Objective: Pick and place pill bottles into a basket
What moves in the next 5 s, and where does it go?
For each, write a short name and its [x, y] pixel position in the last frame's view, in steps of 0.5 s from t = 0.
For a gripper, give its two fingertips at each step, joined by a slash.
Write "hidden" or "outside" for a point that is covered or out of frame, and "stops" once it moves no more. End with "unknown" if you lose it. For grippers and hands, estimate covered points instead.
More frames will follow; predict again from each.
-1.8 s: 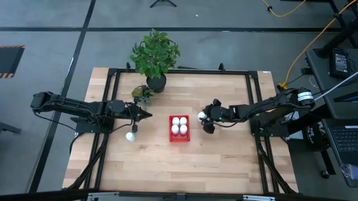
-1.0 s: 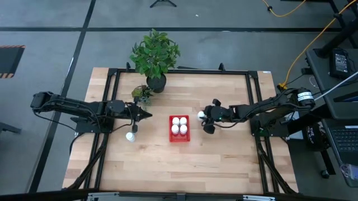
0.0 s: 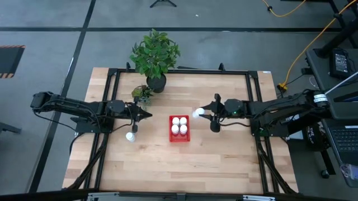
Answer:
white pill bottle: [198, 113] [194, 121] [189, 129] [187, 132] [184, 135] [183, 136] stops
robot's right gripper: [199, 115]/[200, 109] [200, 125]/[199, 119] [193, 132]/[192, 126] [185, 135]/[184, 130] [184, 137]/[183, 132] [184, 140]/[183, 134] stops

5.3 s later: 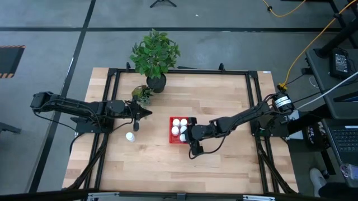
robot's left gripper: [152, 113]/[152, 113] [152, 113]/[152, 113] [152, 111]/[153, 115] [152, 110]/[153, 119] [145, 117]/[146, 126] [131, 129]/[132, 137] [127, 133]/[129, 141] [128, 131]/[131, 139] stops
robot's right gripper: [183, 142]/[182, 134] [184, 138]/[183, 132] [194, 128]/[194, 128] [196, 120]/[196, 120] stops

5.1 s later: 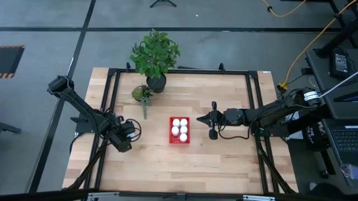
white pill bottle: [130, 137] [132, 138] [146, 136] [160, 135] [171, 138] [175, 138] stops
robot's left gripper: [130, 133]/[132, 138] [134, 135]/[135, 140] [146, 132]/[146, 138] [159, 132]/[158, 138] [169, 134]/[168, 140] [174, 133]/[173, 139] stops

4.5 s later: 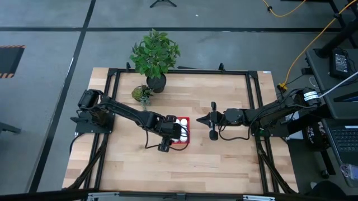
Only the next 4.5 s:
robot's left gripper: [176, 133]/[174, 141] [174, 134]/[172, 140] [169, 128]/[167, 131] [159, 125]/[159, 125] [149, 119]/[149, 119] [144, 116]/[144, 116] stops
robot's right gripper: [197, 121]/[197, 120] [197, 121]/[197, 120] [197, 121]/[197, 120] [197, 121]/[197, 120] [196, 118]/[196, 117] [208, 103]/[208, 103] [216, 104]/[216, 104] [221, 106]/[221, 106] [222, 107]/[222, 107] [225, 106]/[225, 106]

